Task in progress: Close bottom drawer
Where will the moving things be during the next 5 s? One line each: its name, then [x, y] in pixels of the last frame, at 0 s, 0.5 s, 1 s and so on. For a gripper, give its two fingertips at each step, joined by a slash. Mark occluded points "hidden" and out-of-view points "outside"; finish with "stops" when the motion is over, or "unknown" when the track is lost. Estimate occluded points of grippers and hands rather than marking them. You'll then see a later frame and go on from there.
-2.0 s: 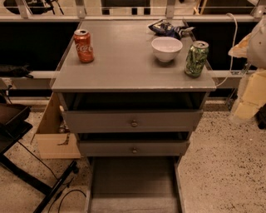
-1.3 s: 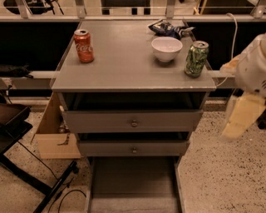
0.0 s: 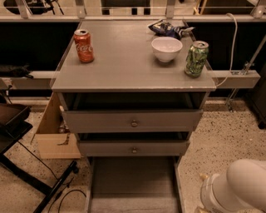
white robot gripper with yellow fingers: [200, 175]/[195, 211] [198, 188]/[193, 211] [194, 198]/[190, 211] [188, 207]/[186, 211] outside outside outside outside outside outside outside

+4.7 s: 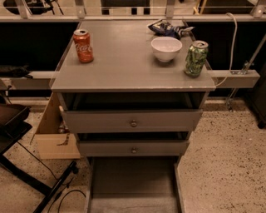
gray wooden drawer with knob: [134, 187] [135, 186] [135, 184] [135, 182] [135, 180] [135, 177] [134, 174] [134, 172] [134, 168] [134, 165] [134, 162]
white robot gripper with yellow fingers: outside outside outside outside outside [154, 207]/[154, 209] [151, 198]/[151, 201] [149, 192]/[150, 195] [147, 187]/[148, 189] [144, 181]/[145, 184] [140, 176]/[141, 178]

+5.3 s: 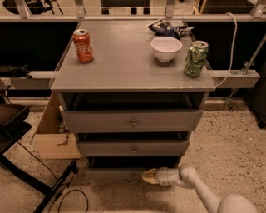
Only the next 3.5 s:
white robot gripper with yellow fingers: [141, 174]/[142, 177] [141, 174]/[142, 177] [143, 171]/[142, 184] [144, 169]/[141, 190] [143, 170]/[140, 186] [146, 171]/[144, 180] [158, 171]/[159, 173] [165, 165]/[165, 167]

